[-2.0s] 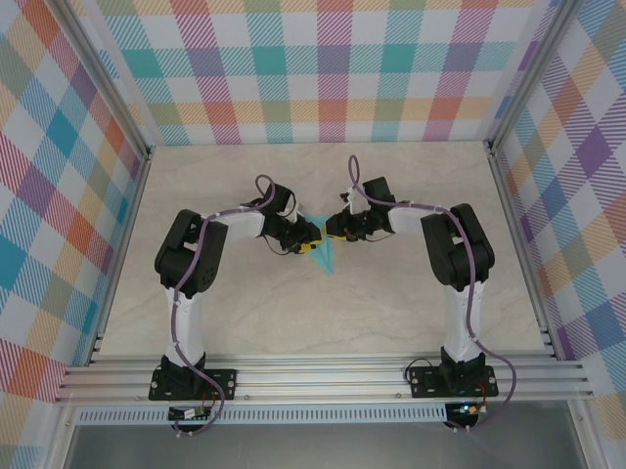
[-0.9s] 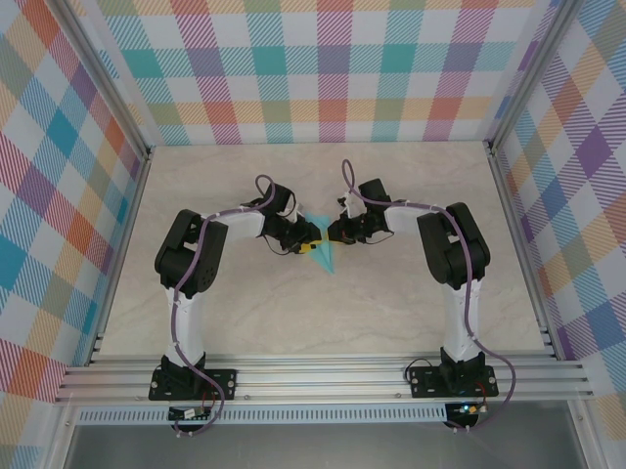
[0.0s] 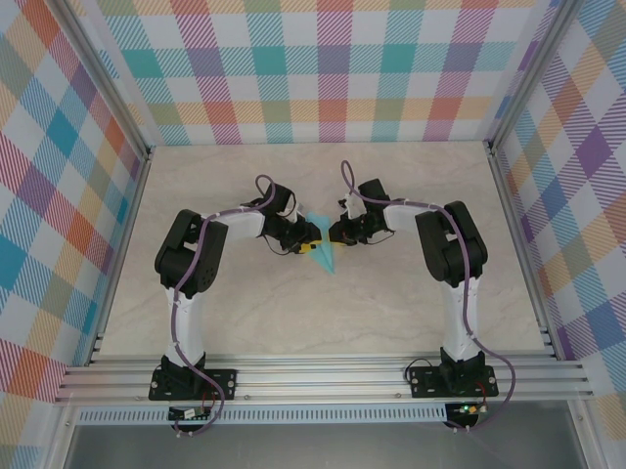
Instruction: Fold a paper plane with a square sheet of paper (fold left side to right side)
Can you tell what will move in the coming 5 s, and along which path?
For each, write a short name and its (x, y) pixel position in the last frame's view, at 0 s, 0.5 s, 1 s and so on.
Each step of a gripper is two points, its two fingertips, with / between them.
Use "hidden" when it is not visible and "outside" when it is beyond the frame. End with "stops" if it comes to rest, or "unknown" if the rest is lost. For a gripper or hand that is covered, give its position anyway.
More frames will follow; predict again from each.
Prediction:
robot's left gripper: (316, 247)/(322, 243) (317, 244)/(324, 240) (323, 230)/(328, 226) (322, 236)/(328, 233) stops
robot's right gripper: (327, 241)/(328, 242) (327, 242)/(328, 242) (327, 242)/(328, 242) (327, 242)/(328, 242) (327, 239)/(331, 240) (322, 246)/(327, 247) (316, 260)/(322, 261) (319, 264)/(326, 265) (322, 265)/(328, 265) (328, 270)/(331, 270) (333, 279)/(336, 279)

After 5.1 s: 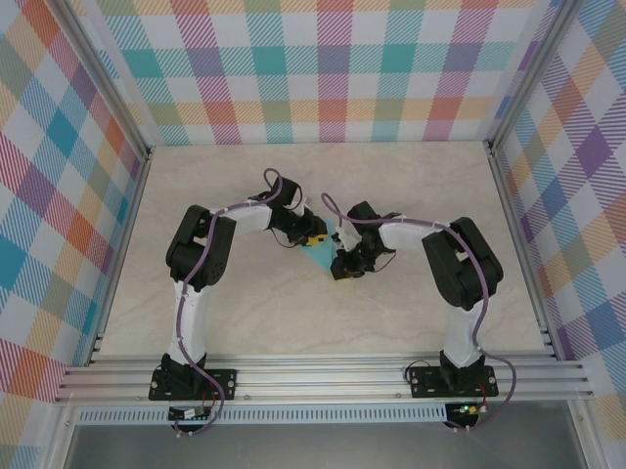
robot's left gripper: (322, 240)/(327, 236) (323, 240)/(328, 237) (322, 239)/(327, 236) (324, 234)/(329, 229) (317, 215)/(322, 210) (294, 198)/(299, 194) (325, 235)/(330, 232) stops
robot's right gripper: (333, 280)/(336, 280) (327, 267)/(329, 268) (326, 268)/(328, 268) (327, 269)/(328, 269) (328, 270)/(328, 270) (332, 274)/(333, 274) (333, 274)/(333, 274) (333, 275)/(334, 275) (332, 266)/(333, 267) (323, 251)/(324, 251) (324, 250)/(325, 250)

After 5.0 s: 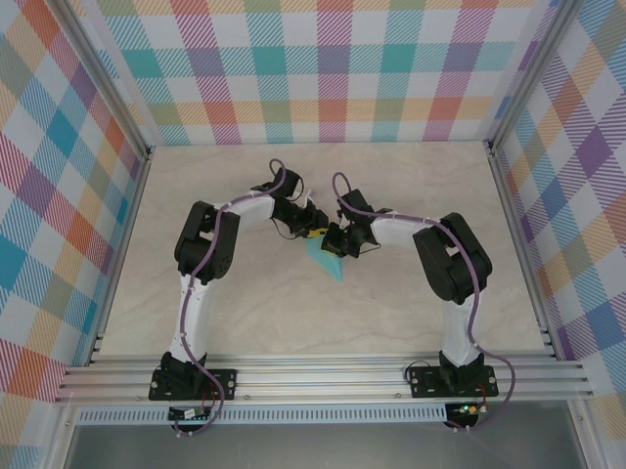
light blue folded paper: (325, 245) (325, 245) (325, 245) (325, 245) (325, 245) (325, 245) (325, 245) (327, 245) (332, 212) (335, 182) (339, 167)
robot's left gripper: (324, 233)/(329, 230) (324, 233)/(328, 230) (323, 233)/(328, 230) (323, 233)/(328, 230) (323, 217)/(330, 212) (309, 223)/(318, 217) (325, 240)/(333, 234) (334, 247)/(340, 243) (336, 243)/(336, 243) (336, 179)/(336, 179) (345, 177)/(345, 177)
robot's right gripper: (324, 250)/(325, 250) (325, 253)/(326, 253) (328, 259)/(329, 260) (334, 268)/(335, 269) (347, 266)/(354, 267) (346, 245)/(368, 249) (344, 239)/(367, 244) (345, 238)/(368, 243) (360, 225)/(382, 236) (361, 201)/(369, 207) (342, 204)/(344, 207)

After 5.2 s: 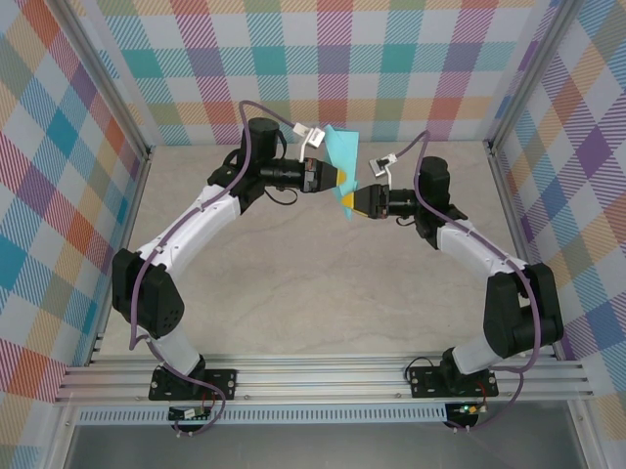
light blue folded paper: (341, 167) (335, 177) (348, 193) (345, 230) (342, 233) (338, 235) (340, 237) (339, 246) (336, 252) stops
robot's left gripper: (346, 178)/(346, 178) (334, 182)/(344, 185) (267, 190)/(291, 195) (234, 195)/(264, 196) (237, 197)/(267, 197) (298, 230)/(317, 222) (323, 226)/(336, 219) (329, 233)/(329, 233) (329, 235)/(329, 235) (330, 237)/(330, 237) (297, 229)/(311, 226)
robot's right gripper: (342, 202)/(343, 204) (344, 206)/(345, 206) (354, 222)/(356, 221) (353, 240)/(355, 239) (336, 264)/(350, 246) (364, 236)/(393, 235) (361, 234)/(381, 242) (360, 229)/(374, 235) (353, 231)/(359, 237) (348, 237)/(349, 238) (349, 238)/(349, 238)

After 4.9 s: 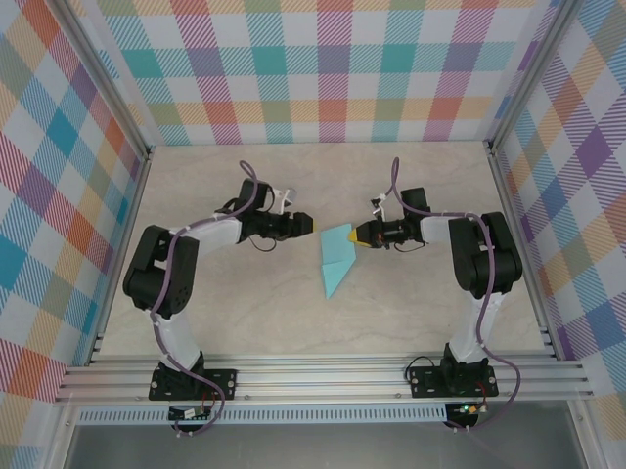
light blue folded paper: (337, 256) (337, 251) (337, 249) (337, 249) (336, 251) (336, 251) (333, 251) (326, 249) (316, 247) stops
robot's left gripper: (304, 232)/(316, 229) (306, 234)/(323, 241) (326, 263)/(343, 275) (324, 263)/(337, 272) (326, 267)/(334, 273) (329, 269)/(334, 272) (326, 268)/(329, 270) (324, 268)/(326, 268) (320, 264)/(320, 264) stops
robot's right gripper: (349, 238)/(349, 238) (351, 230)/(351, 230) (348, 229)/(348, 229) (348, 230)/(348, 230) (348, 235)/(348, 235) (347, 234)/(349, 236) (366, 218)/(373, 222) (359, 237)/(364, 241) (335, 243)/(338, 246) (321, 244)/(326, 247) (319, 244)/(323, 247)

